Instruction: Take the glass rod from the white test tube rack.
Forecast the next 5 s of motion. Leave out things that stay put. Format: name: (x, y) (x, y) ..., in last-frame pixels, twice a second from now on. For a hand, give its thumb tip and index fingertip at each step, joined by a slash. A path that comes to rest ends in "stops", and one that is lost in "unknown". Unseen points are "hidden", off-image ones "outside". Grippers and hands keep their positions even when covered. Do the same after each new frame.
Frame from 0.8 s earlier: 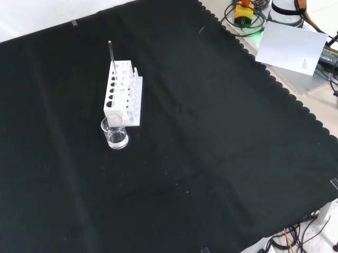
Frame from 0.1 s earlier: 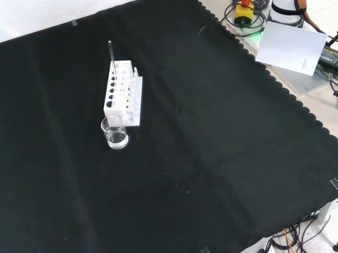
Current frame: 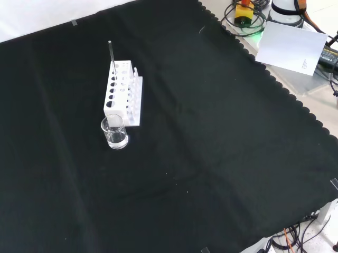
white robot hand: outside outside outside outside (132, 9)/(93, 0) (121, 14)/(84, 6) (116, 29)/(86, 25) (114, 40)/(89, 38) (116, 45)/(93, 44) (117, 50)/(97, 48) (118, 50)/(101, 50)

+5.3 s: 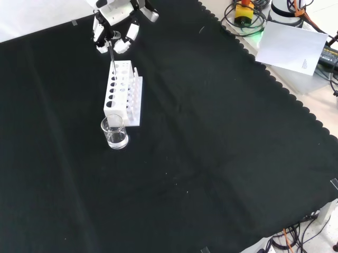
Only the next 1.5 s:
glass rod: (114, 64) (114, 62) (114, 59) (114, 57)
white robot hand: (118, 50)/(104, 50) (119, 47)/(106, 46) (119, 45)/(109, 43) (119, 42)/(112, 39)

